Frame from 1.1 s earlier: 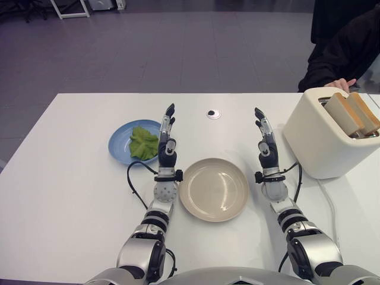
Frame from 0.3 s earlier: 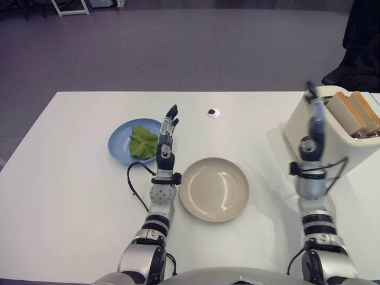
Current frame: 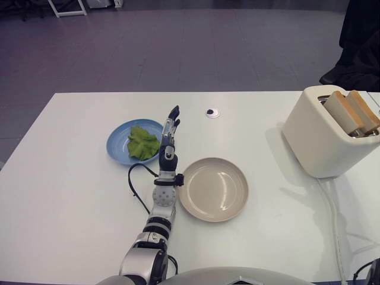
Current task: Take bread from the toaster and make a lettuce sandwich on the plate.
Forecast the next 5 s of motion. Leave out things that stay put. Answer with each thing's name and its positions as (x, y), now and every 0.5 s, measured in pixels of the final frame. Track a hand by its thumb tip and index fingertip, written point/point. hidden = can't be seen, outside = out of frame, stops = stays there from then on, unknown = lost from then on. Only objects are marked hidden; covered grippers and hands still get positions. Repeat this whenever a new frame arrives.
white bread slice: (360, 116) (360, 116) (358, 107) (337, 88) (228, 158) (217, 184) (214, 189) stops
green lettuce leaf: (144, 143) (144, 143) (144, 143) (144, 143) (144, 143) (144, 143) (144, 143) (144, 142) (167, 157) (197, 176) (215, 187)
left robot hand: (169, 148)/(178, 106) (170, 148)/(178, 106) (169, 148)/(177, 106) (167, 148)/(174, 105) (155, 147)/(158, 98) (141, 145)/(137, 81) (139, 147)/(119, 122) (138, 142)/(131, 125) (162, 159)/(162, 140) (193, 182)/(198, 157) (210, 191)/(218, 160)
right robot hand: outside (363, 129)/(379, 113) (362, 126)/(369, 110) outside (243, 150)/(245, 134) (237, 177)/(229, 148) (241, 173)/(232, 135) (245, 176)/(235, 139) (255, 172)/(244, 131) (266, 167)/(254, 120) (299, 152)/(294, 111)

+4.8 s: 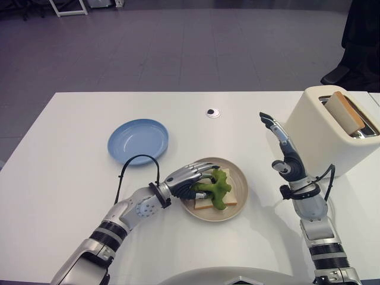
white bread slice: (214, 189) (214, 189) (214, 189) (214, 189) (214, 189) (214, 189) (212, 195) (209, 198) (207, 202) (214, 175) (217, 150)
white bread slice: (343, 116) (343, 116) (343, 116) (343, 112) (263, 118) (216, 169) (213, 179) (211, 183) (209, 187) (217, 162) (220, 138)
green lettuce leaf: (215, 188) (214, 186) (214, 185) (214, 185) (214, 185) (214, 185) (212, 191) (210, 194) (207, 197) (215, 169) (218, 145)
beige plate: (214, 189) (214, 189) (214, 189) (214, 189) (214, 189) (214, 189) (211, 195) (208, 198) (205, 201) (214, 173) (218, 149)
left robot hand: (211, 195)/(219, 167) (208, 185)/(215, 149) (204, 178)/(210, 135) (201, 174)/(205, 128) (181, 169)/(179, 110) (184, 189)/(185, 125) (216, 222)/(233, 189) (199, 224)/(223, 193) (183, 225)/(213, 197) (202, 207)/(215, 189) (215, 187)/(218, 175)
right robot hand: (273, 164)/(260, 113) (337, 133)/(346, 109) (356, 122)/(371, 109) (348, 120)/(360, 108) (283, 110)/(293, 96) (229, 154)/(232, 142) (221, 166)/(226, 156) (232, 183)/(232, 171) (243, 201)/(238, 186) (232, 200)/(228, 187) (229, 186)/(227, 173)

